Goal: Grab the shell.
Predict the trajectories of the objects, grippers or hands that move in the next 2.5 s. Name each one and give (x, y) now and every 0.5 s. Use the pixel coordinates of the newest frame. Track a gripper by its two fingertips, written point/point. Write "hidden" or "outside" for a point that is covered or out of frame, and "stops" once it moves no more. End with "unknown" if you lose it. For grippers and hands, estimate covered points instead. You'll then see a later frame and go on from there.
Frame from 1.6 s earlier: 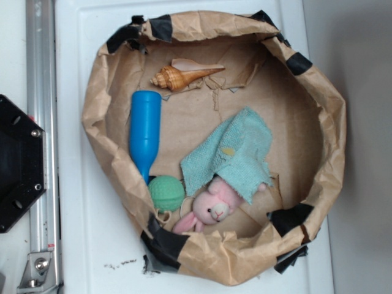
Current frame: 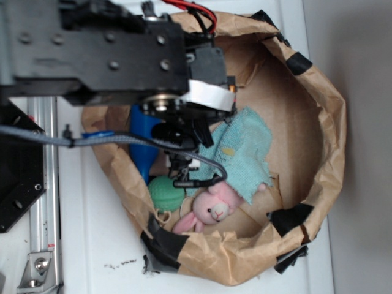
orange spiral seashell: hidden hidden (185, 75) (196, 84) (214, 99) (232, 115)
black robot gripper: (183, 153)/(187, 67) (172, 122)/(177, 51) (171, 106)/(177, 47) (186, 112)/(192, 61) (202, 123)/(207, 80) (217, 134)/(223, 99)

